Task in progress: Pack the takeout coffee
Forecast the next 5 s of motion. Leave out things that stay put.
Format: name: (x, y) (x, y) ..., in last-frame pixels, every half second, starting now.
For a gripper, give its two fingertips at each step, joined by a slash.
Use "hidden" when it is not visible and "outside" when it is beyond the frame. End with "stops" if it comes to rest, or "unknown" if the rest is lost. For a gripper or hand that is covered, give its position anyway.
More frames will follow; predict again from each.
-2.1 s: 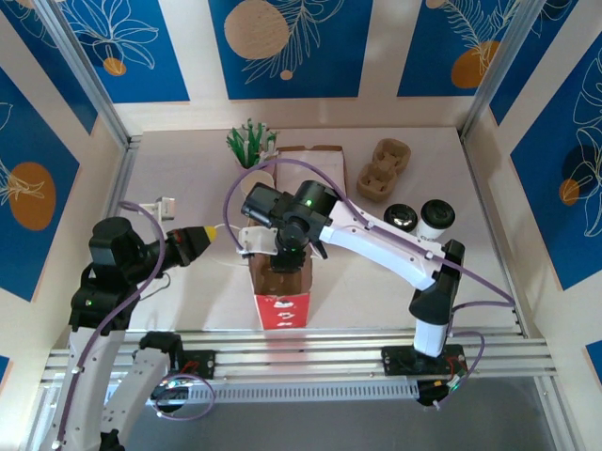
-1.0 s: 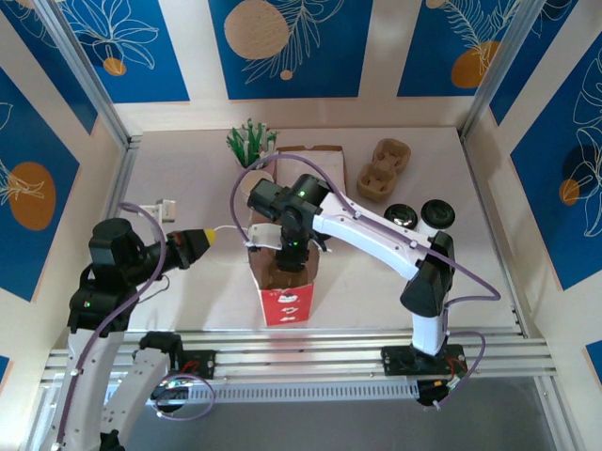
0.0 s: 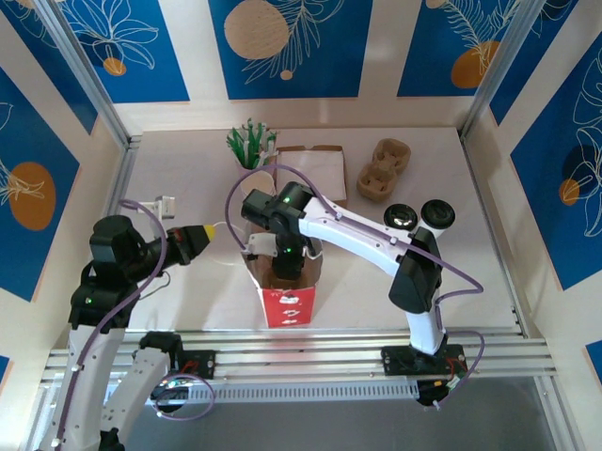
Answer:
robot's right gripper: (289, 275)/(291, 262) (290, 278)/(291, 265) (289, 279)/(291, 266) (284, 278)/(286, 263) (284, 282)/(287, 260) (281, 274)/(285, 245) (272, 259)/(275, 227) (266, 235)/(275, 200) (293, 232)/(305, 204) (315, 218)/(332, 198) (323, 228)/(340, 216)

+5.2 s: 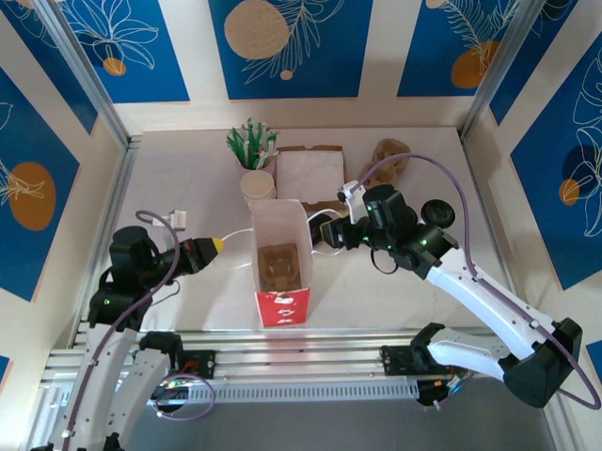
red paper bag: (282, 263) (278, 256) (279, 245) (280, 245) (281, 245) (281, 245) (280, 245) (281, 246) (282, 246) stops
brown cardboard cup carrier: (279, 269) (279, 263) (278, 251) (279, 251) (279, 251) (279, 251) (280, 251) (280, 251) (282, 251) (286, 252) (289, 253)
robot's left gripper: (222, 242)/(222, 242) (227, 234)/(227, 234) (230, 225)/(230, 225) (230, 226)/(230, 226) (230, 227)/(230, 227) (229, 227)/(229, 227) (232, 235)/(232, 235) (234, 235)/(234, 235) (235, 239)/(235, 239) (234, 232)/(234, 232) (233, 231)/(233, 231)
robot's right gripper: (325, 227)/(341, 218) (310, 216)/(323, 212) (306, 212)/(322, 208) (307, 211)/(325, 203) (317, 200)/(332, 193) (329, 204)/(329, 204) (325, 215)/(326, 215) (312, 222)/(312, 222) (311, 225)/(318, 224) (326, 200)/(343, 197) (326, 201)/(344, 195)

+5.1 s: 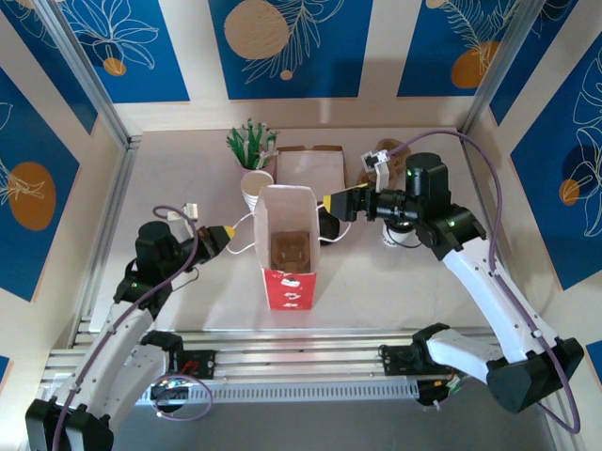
robot's right gripper: (325, 199)/(343, 194) (358, 181)/(393, 185) (386, 201)/(422, 212) (390, 209)/(426, 219) (385, 211)/(419, 221) (384, 215)/(418, 225) (384, 217)/(417, 226) (383, 219)/(417, 228) (383, 221)/(414, 229) (382, 222)/(410, 228) (377, 221)/(408, 224)

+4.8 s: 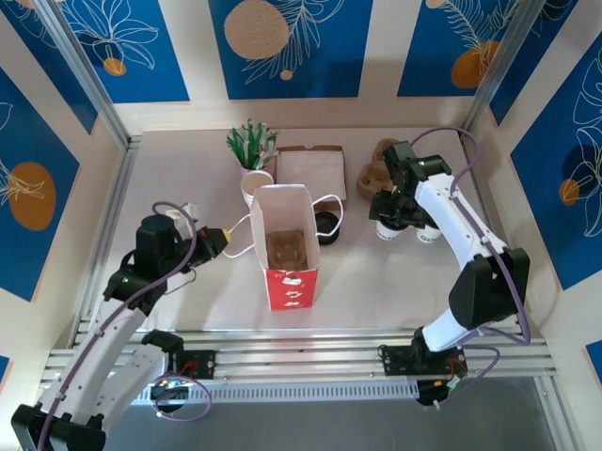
white coffee cup with black lid: (391, 219) (388, 215) (384, 226) (374, 253) (370, 256) (369, 256) (369, 256) (370, 256) stops
robot's right gripper: (379, 219)/(409, 224) (379, 220)/(411, 222) (376, 224)/(407, 226) (364, 253)/(393, 252) (358, 259)/(388, 256) (355, 260)/(388, 257) (356, 252)/(389, 251) (358, 251)/(389, 251) (360, 254)/(387, 253) (359, 254)/(392, 252) (358, 250)/(394, 249)

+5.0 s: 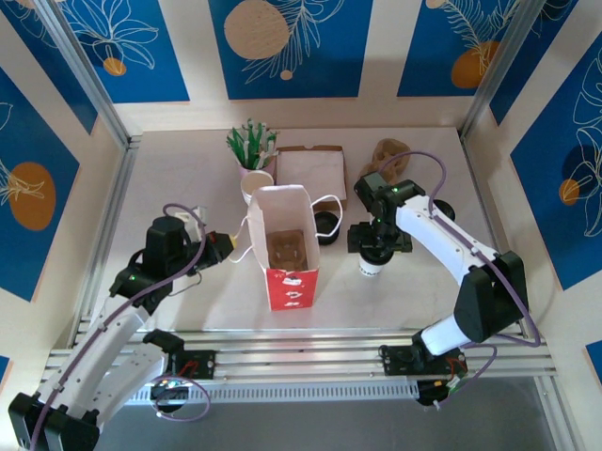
white coffee cup with black lid: (374, 255) (373, 255) (375, 248) (380, 224) (375, 212) (333, 214) (298, 224) (299, 235) (298, 244) (295, 248) (295, 248)
robot's right gripper: (359, 250)/(394, 249) (359, 256)/(391, 255) (361, 251)/(393, 250) (365, 226)/(400, 223) (373, 225)/(407, 218) (322, 228)/(353, 212) (296, 240)/(326, 221) (285, 248)/(313, 229) (288, 260)/(314, 240) (283, 265)/(307, 245) (284, 264)/(309, 245)

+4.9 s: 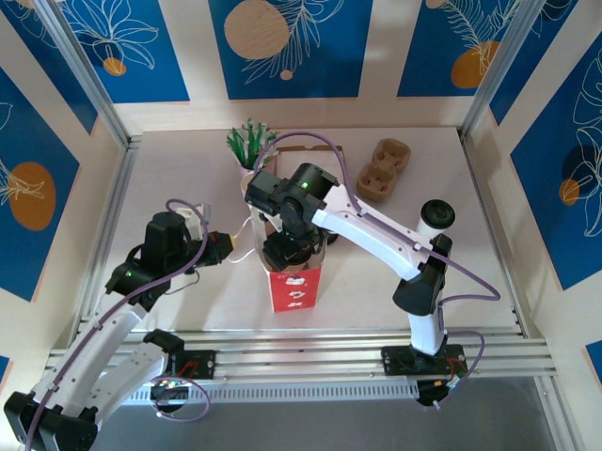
robot's right gripper: (283, 264)/(308, 244) (291, 270)/(316, 251) (290, 271)/(316, 251) (289, 270)/(315, 252) (284, 271)/(311, 254) (288, 280)/(315, 263) (287, 283)/(314, 267) (288, 284)/(314, 269) stops

